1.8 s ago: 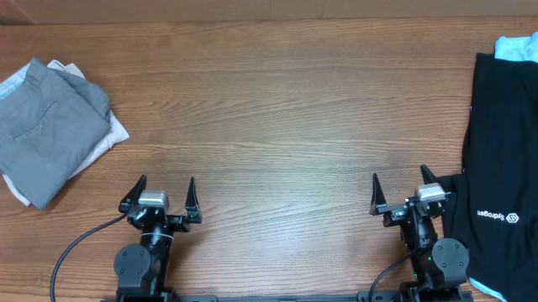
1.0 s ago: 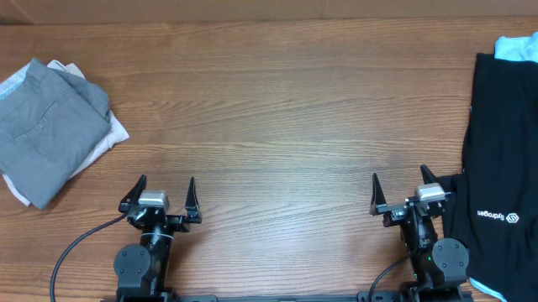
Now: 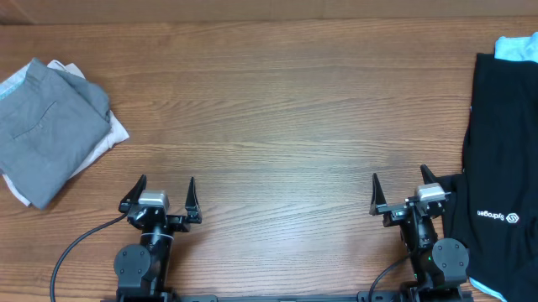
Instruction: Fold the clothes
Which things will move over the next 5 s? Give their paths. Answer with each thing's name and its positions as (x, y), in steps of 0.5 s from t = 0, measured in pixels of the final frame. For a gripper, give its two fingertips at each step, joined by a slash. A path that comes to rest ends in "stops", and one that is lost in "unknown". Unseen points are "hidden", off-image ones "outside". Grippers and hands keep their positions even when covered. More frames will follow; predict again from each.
black T-shirt with white logo: (513, 174) (513, 174) (513, 174) (513, 174) (513, 174) (513, 174) (506, 172) (472, 157) (412, 151) (391, 151) (373, 152)
light blue garment: (523, 159) (523, 159) (523, 159) (523, 159) (523, 159) (523, 159) (518, 157) (496, 144) (450, 134) (432, 134) (417, 136)
plain black garment: hidden hidden hidden hidden hidden hidden hidden (475, 134) (437, 134) (420, 134) (406, 134)
robot's left gripper: (146, 177)/(191, 178) (146, 180)/(191, 180) (149, 178)/(193, 179) (159, 172)/(201, 172) (160, 173)/(202, 172) (162, 173)/(200, 172) (161, 173)/(200, 172) (161, 172)/(200, 171) (160, 172)/(201, 171) (164, 163)/(205, 164) (206, 148)/(244, 158)
robot's right gripper: (375, 176)/(420, 167) (383, 173)/(428, 170) (395, 157)/(440, 165) (401, 161)/(443, 178) (457, 191)/(479, 216) (449, 205)/(461, 219) (460, 207)/(460, 207) (404, 138)/(404, 138) (309, 128)/(309, 128) (287, 125)/(287, 125) (294, 129)/(312, 125)

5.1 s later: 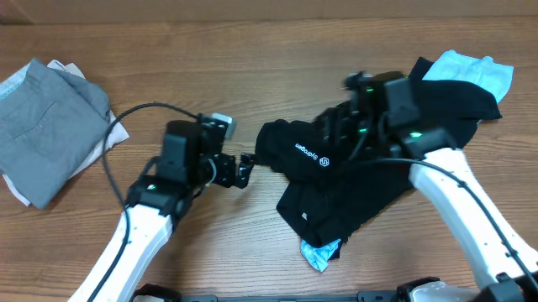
black T-shirt with white logo: (370, 153) (370, 153) (368, 128) (366, 100) (331, 95) (273, 105) (240, 113) (249, 117) (277, 119) (307, 120) (307, 120)
light blue garment: (414, 136) (414, 136) (427, 121) (443, 104) (447, 98) (444, 99) (441, 99) (445, 99) (477, 107) (517, 120) (516, 122)
plain black garment: (403, 134) (403, 134) (415, 123) (428, 110) (432, 106) (431, 108) (430, 109) (432, 109) (451, 123) (476, 147) (474, 152)
robot's left gripper: (218, 145)/(254, 156) (252, 150)/(284, 159) (297, 122)/(298, 122) (356, 22)/(356, 22) outside outside (221, 37)/(222, 37) (224, 40)/(224, 40) stops
robot's right gripper: (321, 124)/(343, 124) (378, 133)/(416, 149) (379, 146)/(416, 164) (379, 165)/(416, 186) (379, 161)/(415, 182) (376, 143)/(411, 162) (358, 118)/(384, 140) (341, 113)/(362, 139) (443, 145)/(444, 147) (526, 129)/(534, 152) (434, 137)/(435, 138)

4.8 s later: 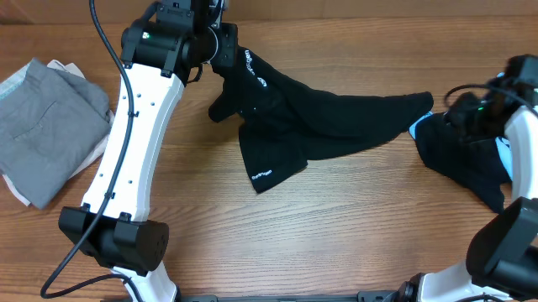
black T-shirt with white logo: (307, 120) (307, 120) (307, 120) (297, 112) (295, 111) (294, 111) (293, 111) (285, 117) (272, 128) (265, 133) (265, 133)
plain black garment: (472, 151) (476, 153) (496, 160) (509, 171) stops
robot's left gripper: (223, 43)/(223, 43) (223, 43)/(223, 43) (222, 44)/(223, 44) (217, 8)/(217, 8) (184, 50)/(225, 45) (219, 139)/(248, 136) (229, 146)/(246, 144) (228, 168)/(228, 168) (199, 152)/(199, 152) stops
robot's right gripper: (440, 121)/(456, 133) (425, 135)/(427, 136) (472, 174)/(472, 174) (483, 153)/(484, 156) (446, 137)/(454, 145) (443, 137)/(455, 148) (443, 137)/(455, 148) (437, 139)/(454, 155) (392, 139)/(411, 153) (371, 133)/(387, 145) (368, 136)/(384, 147)

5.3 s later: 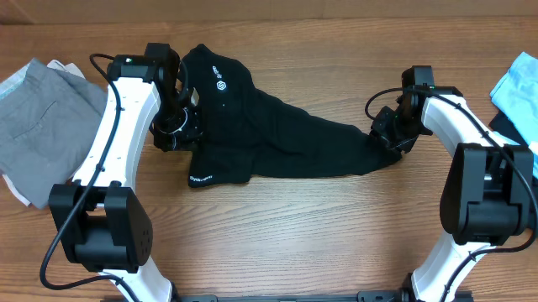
black T-shirt with white logo: (265, 133) (265, 133) (273, 112) (311, 99) (286, 126) (183, 148) (183, 140) (177, 137) stops
robot's left gripper: (201, 149)/(201, 149) (201, 149)/(201, 149) (182, 108)/(182, 108) (162, 54)/(162, 54) (149, 70)/(149, 70) (166, 52)/(166, 52) (159, 52)/(159, 52) (139, 48)/(139, 48) (138, 48)/(139, 48) stops
robot's right gripper: (370, 138)/(381, 145) (375, 143)/(376, 144) (421, 102)/(423, 103) (495, 65)/(497, 67) (536, 50)/outside (471, 68)/(478, 71) (373, 111)/(385, 114) (280, 189)/(298, 175) (231, 208)/(247, 179) (219, 211)/(228, 193) (217, 201)/(225, 185)

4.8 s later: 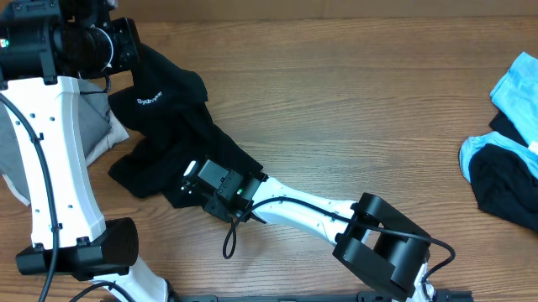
black T-shirt with white logo: (177, 138) (177, 139) (177, 139) (177, 139) (207, 132) (258, 119) (290, 108) (290, 110) (283, 73) (265, 0) (273, 55)
robot's left gripper: (139, 52)/(139, 52) (139, 53)/(139, 53) (140, 53)/(140, 53) (140, 54)/(140, 54) (140, 57)/(141, 57) (148, 62)/(148, 62) (127, 50)/(127, 50) (111, 42)/(112, 42) (149, 13)/(149, 12) outside (177, 43)/(177, 43)
robot's right gripper: (215, 204)/(223, 189) (219, 200)/(227, 186) (223, 195)/(226, 191) (237, 188)/(237, 188) (304, 105)/(304, 105) (409, 81)/(409, 81) (495, 45)/(495, 45) (520, 37)/(520, 37) (438, 13)/(438, 13) outside (450, 45)/(450, 45)

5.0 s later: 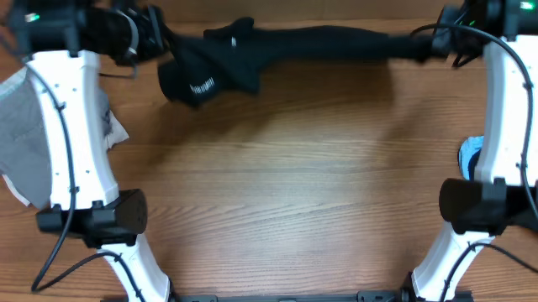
black T-shirt with white logo: (273, 55) (297, 89) (314, 116) (311, 119) stops
robot's left gripper: (177, 43)/(177, 43) (223, 148)/(223, 148) (215, 181)/(215, 181) (213, 187)/(213, 187) (207, 188)/(230, 186) (189, 132)/(208, 125) (211, 131)/(222, 126) (216, 129)/(216, 129) (198, 99)/(201, 99) (194, 124)/(200, 122) (213, 145)/(233, 137)
robot's right gripper: (450, 45)/(450, 45) (433, 137)/(434, 137) (452, 164)/(452, 164) (447, 162)/(447, 162) stops

